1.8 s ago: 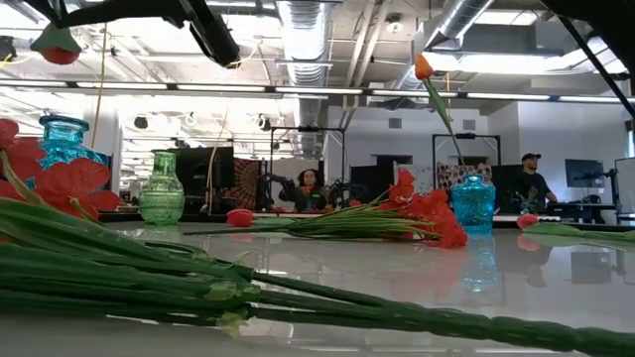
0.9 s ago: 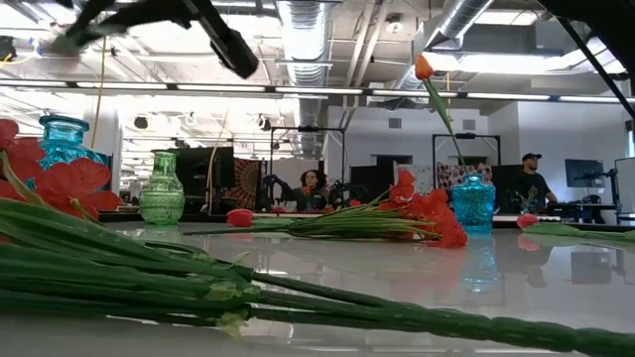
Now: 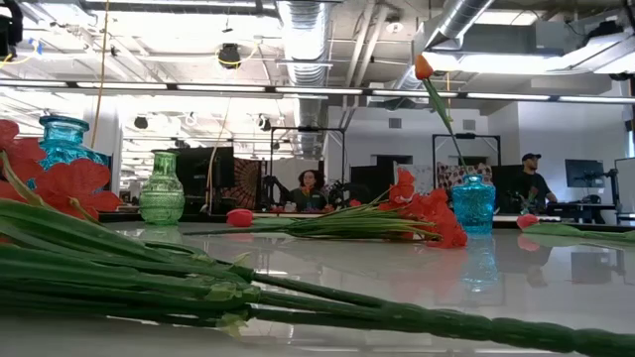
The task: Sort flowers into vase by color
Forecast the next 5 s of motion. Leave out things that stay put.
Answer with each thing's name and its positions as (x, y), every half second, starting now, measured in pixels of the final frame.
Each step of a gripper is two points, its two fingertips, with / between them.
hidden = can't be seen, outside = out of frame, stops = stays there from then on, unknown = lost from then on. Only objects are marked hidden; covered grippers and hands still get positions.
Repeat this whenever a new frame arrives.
orange tulip: (440, 111) (440, 111) (440, 111) (440, 111) (440, 111) (440, 111) (440, 111) (439, 111) (436, 109) (455, 104) (464, 103)
orange tulip: hidden hidden (459, 61) (466, 78) (469, 91) (464, 99) (459, 107) (453, 112) (446, 110) (459, 105) (469, 103)
robot's left gripper: outside outside outside (243, 6)/outside (259, 18)/(262, 3) stops
robot's right gripper: outside (453, 33)/(453, 33) (462, 87)/(462, 87) (464, 109)/(464, 109) (464, 109)/(464, 109) (464, 122)/(465, 123) (462, 135)/(462, 136) (459, 138)/(464, 139) (448, 140)/(460, 140) (459, 136)/(469, 134) (467, 134)/(479, 132)

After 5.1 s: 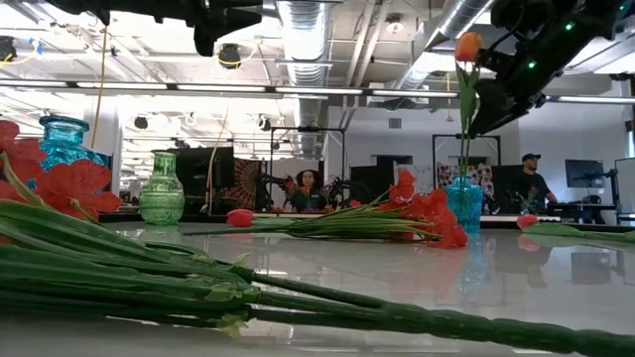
pink tulip: (575, 231) (575, 231) (575, 231) (575, 231) (575, 231) (575, 231) (575, 231) (575, 231) (566, 232) (557, 232) (556, 232)
robot's right gripper: (469, 133)/(479, 132) (490, 131)/(496, 133) (519, 121)/(521, 127) (589, 103)/(563, 119) outside/(620, 181) outside/(613, 225) outside outside (596, 228)/(593, 228) (600, 123)/(597, 123) outside

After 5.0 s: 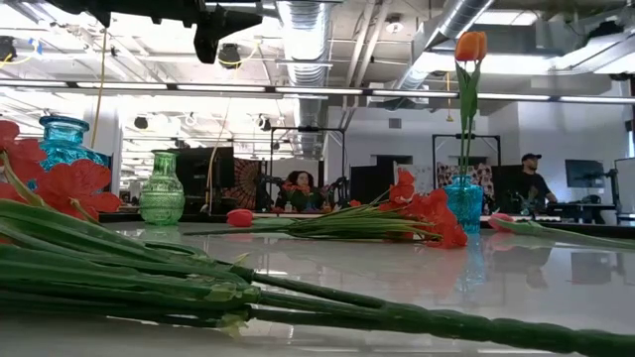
orange tulip: hidden hidden hidden (450, 84) (455, 93) (453, 87) (465, 79) (461, 83) (459, 87) (458, 91) (458, 97)
robot's right gripper: outside outside (426, 19)/(426, 19) (446, 65)/(446, 65) (449, 74)/(449, 75) (446, 72)/(447, 72) (460, 63)/(460, 64) (454, 70)/(455, 70) (456, 70)/(456, 71) (452, 74)/(452, 74) (449, 89)/(450, 90)

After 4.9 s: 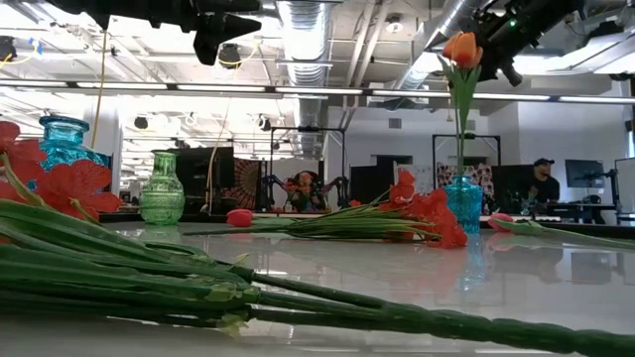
orange tulip: (456, 95) (463, 104) (461, 105) (467, 113) (473, 120) (478, 126) stops
robot's left gripper: (260, 24)/(259, 8) (260, 24)/(259, 8) (260, 24)/(258, 7) (260, 23)/(258, 7) (260, 22)/(258, 4) (258, 29)/(255, 12) (262, 72)/(258, 57) (287, 136)/(282, 128) (288, 208)/(283, 207) (285, 236)/(279, 239) (284, 236)/(284, 237)
robot's right gripper: (449, 87)/(450, 87) (452, 95)/(454, 96) (450, 88)/(456, 93) (467, 74)/(476, 82) (473, 53)/(482, 62) (471, 17)/(477, 31) outside outside outside (577, 29)/(567, 51) (561, 94)/(555, 108)

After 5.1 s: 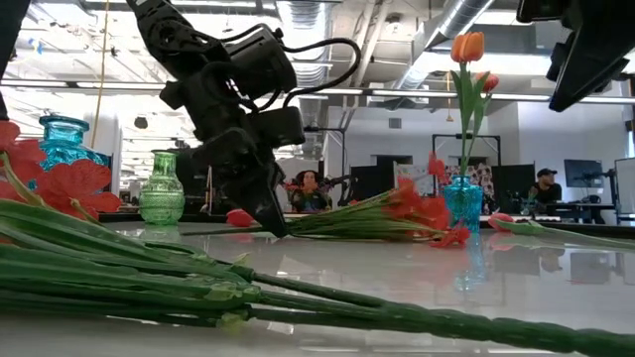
red flower bunch: (357, 214) (351, 125) (282, 10) (243, 13) (217, 36) (204, 59) (197, 68) (192, 81) (192, 97) (192, 113) (188, 119)
robot's left gripper: (283, 235)/(283, 235) (281, 146)/(281, 146) (260, 31)/(260, 31) (227, 23)/(227, 23) (203, 69)/(203, 69) (199, 87)/(199, 87) (201, 92)/(201, 92) (185, 100)/(185, 100) (187, 109)/(188, 109) (185, 110)/(189, 107) (187, 117)/(192, 111)
robot's right gripper: (559, 98)/(553, 111) (555, 98)/(548, 111) (525, 100)/(523, 111) (487, 96)/(487, 107) (473, 92)/(474, 103) stops

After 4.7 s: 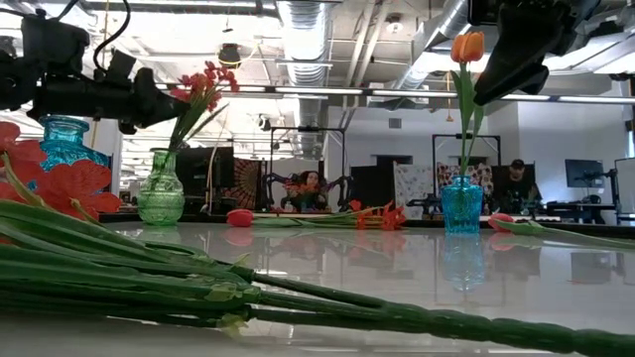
red flower bunch: (192, 119) (185, 119) (180, 119) stops
robot's left gripper: (185, 111)/(190, 106) (189, 121)/(194, 116) (161, 127)/(169, 122) (159, 115)/(164, 106) (171, 92)/(160, 74) (207, 49)/(189, 24) (316, 60)/(318, 53) (342, 157)/(350, 160) (317, 207)/(324, 210) (306, 210)/(311, 213) (296, 220)/(300, 224)
robot's right gripper: (476, 93)/(476, 105) (476, 93)/(476, 105) (466, 99)/(466, 109) (454, 87)/(454, 99) (466, 83)/(463, 97) (470, 80)/(467, 95) (457, 77)/(459, 93) (458, 79)/(458, 94) (457, 79)/(457, 94) stops

